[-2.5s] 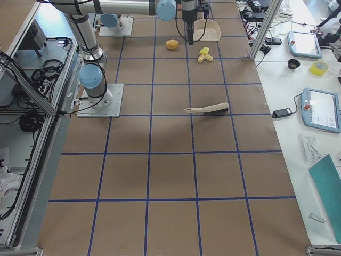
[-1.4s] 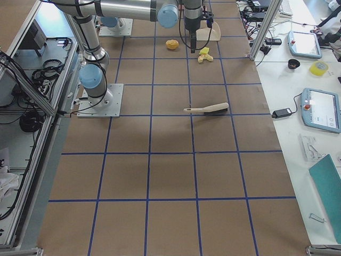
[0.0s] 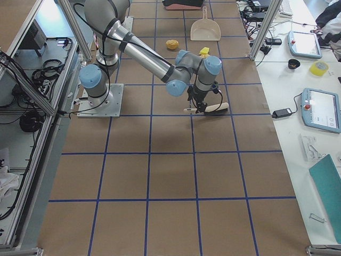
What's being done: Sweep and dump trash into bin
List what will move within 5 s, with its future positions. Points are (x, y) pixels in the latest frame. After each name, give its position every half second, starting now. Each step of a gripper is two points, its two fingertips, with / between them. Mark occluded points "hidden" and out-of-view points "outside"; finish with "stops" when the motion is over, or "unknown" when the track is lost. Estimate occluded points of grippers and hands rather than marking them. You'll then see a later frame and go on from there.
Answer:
beige hand brush: (210, 109) (210, 109) (210, 109) (210, 108) (210, 106) (207, 97) (204, 85) (201, 74) (198, 66) (202, 53) (207, 46)
beige dustpan: (205, 28) (205, 28) (205, 28) (205, 28) (205, 28) (206, 30) (207, 32) (207, 34) stops
yellow sponge piece: (204, 51) (204, 51) (204, 51) (204, 51) (204, 51) (204, 51) (204, 51) (204, 51) (204, 51) (208, 45) (211, 38)
pale curved croissant: (205, 58) (205, 58) (205, 58) (205, 58) (205, 58) (205, 58) (205, 58) (205, 58) (205, 58) (208, 50) hidden
robot's left gripper: outside (191, 2)/(202, 3) (199, 9)/(209, 8) (199, 13)/(210, 12) (200, 14)/(210, 13) (204, 15)/(207, 14) (206, 13)/(209, 12) (206, 17)/(210, 16) (206, 20)/(210, 20) stops
robot's right gripper: (189, 101)/(196, 113) (189, 105)/(195, 115) (189, 109)/(192, 114) (190, 109)/(192, 114) (191, 109)/(193, 113) (190, 99)/(191, 103) (187, 81)/(187, 84) (184, 67)/(183, 70) (180, 57)/(179, 60) (185, 47)/(184, 51) (192, 35)/(191, 39)

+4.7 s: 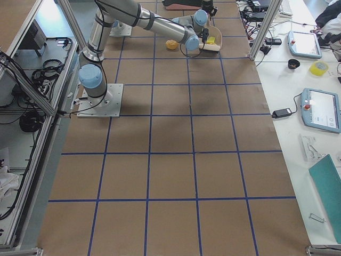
beige hand brush: (206, 47) (209, 44) (208, 45) (202, 52) (194, 55) (183, 50) (173, 46) (170, 44) (172, 40) (177, 38) (181, 44)
beige dustpan: (208, 36) (208, 36) (207, 36) (206, 36) (201, 35) (189, 33) (179, 31) (178, 32) stops
orange lumpy bun: (172, 45) (172, 45) (172, 45) (172, 45) (172, 45) (172, 45) (172, 45) (172, 44) (170, 40) (167, 36) (167, 34)
yellow sponge piece: (211, 40) (211, 37) (211, 35) (210, 35) (205, 34) (194, 32) (184, 31) (182, 32) (180, 31) stops
pale curved croissant: (210, 45) hidden hidden hidden (207, 41) (196, 39) (186, 37) (184, 38) (183, 38) stops
robot's left gripper: (207, 20)/(211, 20) (207, 20)/(211, 20) (207, 20)/(211, 20) (207, 20)/(211, 19) (203, 18)/(207, 18) (193, 14)/(197, 14) (182, 16)/(185, 16) (178, 18)/(182, 18) stops
robot's right gripper: (188, 41)/(188, 45) (193, 33)/(192, 37) (193, 38)/(192, 41) (185, 49)/(185, 51) (180, 49)/(179, 51) (169, 44)/(168, 45) (158, 35)/(156, 36) (153, 35)/(152, 37) (155, 37)/(155, 40) (161, 31)/(161, 34) (159, 32)/(159, 35)

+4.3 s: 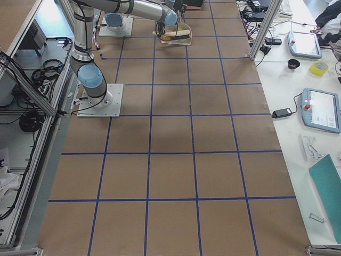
beige hand brush: (176, 35) (179, 42) (183, 48) (189, 58) (202, 77) (208, 98) (210, 106) (210, 107) (209, 108) stops
beige dustpan: (177, 32) (177, 31) (176, 30) (178, 23) (185, 2) hidden hidden hidden hidden hidden hidden
orange lumpy bun: (167, 37) (167, 34) (166, 32) (169, 25) (183, 2) hidden hidden hidden hidden hidden hidden
yellow sponge piece: (180, 30) (179, 30) (179, 29) (182, 23) (192, 1) hidden hidden hidden hidden hidden hidden
pale curved croissant: (183, 37) (183, 36) (183, 35) (186, 28) (198, 4) hidden hidden hidden hidden hidden hidden
robot's left gripper: (179, 18)/(182, 17) (179, 18)/(182, 18) (177, 19)/(181, 19) (180, 12)/(184, 12) outside outside outside outside outside outside outside
robot's right gripper: (159, 33)/(159, 36) (161, 31)/(161, 34) (157, 37)/(156, 40) (171, 49)/(170, 51) (182, 73)/(182, 76) (189, 97)/(189, 101) (191, 103)/(191, 107) (191, 104)/(191, 107) (191, 104)/(191, 109) (195, 99)/(196, 110) (205, 85)/(207, 97)

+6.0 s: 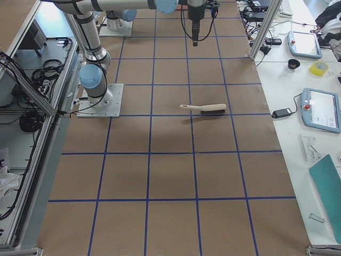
beige dustpan: hidden hidden hidden hidden hidden (203, 21) (205, 25) (206, 28) stops
robot's left gripper: outside outside outside outside outside (204, 6)/(208, 6) (205, 11)/(209, 10) (205, 13)/(209, 13) (205, 14)/(209, 14) stops
robot's right gripper: (196, 35)/(195, 46) (192, 30)/(192, 40) (192, 29)/(192, 39) (193, 29)/(192, 39) (193, 26)/(193, 37) (194, 26)/(194, 38) (195, 28)/(195, 39) (194, 29)/(194, 39) (193, 24)/(193, 34) (197, 31)/(197, 41) (198, 33)/(197, 43)

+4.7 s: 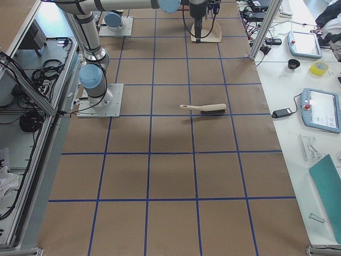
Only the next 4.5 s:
robot's left gripper: (204, 14)/(208, 14) (203, 15)/(207, 15) (204, 15)/(207, 15) (204, 15)/(209, 15) (204, 9)/(212, 9) outside outside outside outside outside
robot's right gripper: (199, 33)/(198, 43) (197, 33)/(196, 44) (196, 36)/(195, 47) (195, 39)/(194, 49) (195, 38)/(194, 49) (194, 38)/(193, 48) (197, 39)/(196, 50) (199, 44)/(198, 54) (196, 48)/(193, 56) (202, 50)/(197, 58)

